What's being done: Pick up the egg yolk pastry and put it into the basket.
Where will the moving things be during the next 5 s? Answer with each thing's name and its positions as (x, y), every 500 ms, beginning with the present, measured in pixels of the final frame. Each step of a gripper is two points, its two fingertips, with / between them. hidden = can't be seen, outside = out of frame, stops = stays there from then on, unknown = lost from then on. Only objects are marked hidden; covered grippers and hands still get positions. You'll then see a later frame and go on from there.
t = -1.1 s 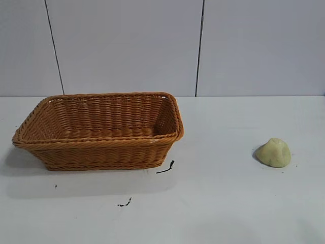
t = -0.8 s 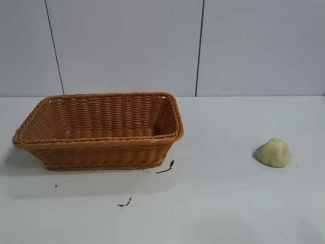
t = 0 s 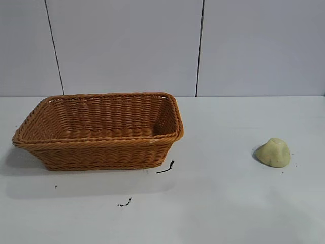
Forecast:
pale yellow egg yolk pastry: (273, 153) (273, 153) (273, 153) (273, 153) (273, 153) (273, 153) (274, 140) (277, 117) (251, 60) (169, 46) (113, 87)
black robot gripper: outside outside (282, 115)/(324, 111) (263, 141)/(309, 134) (254, 157)/(298, 150) (253, 162)/(297, 156) (261, 151)/(292, 145) (271, 126)/(288, 118) (246, 70)/(261, 61) (165, 56)/(180, 47) (111, 97)/(122, 87)

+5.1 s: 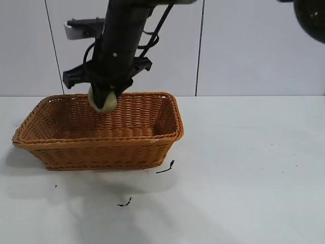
pale yellow egg yolk pastry: (103, 99) (105, 124) (105, 134) stops
black robot gripper: (100, 109)/(111, 99) (96, 121)/(119, 109) (85, 111)/(129, 96) (144, 98)/(188, 88) (203, 85)/(247, 80) (261, 72)/(305, 72) outside outside outside outside outside

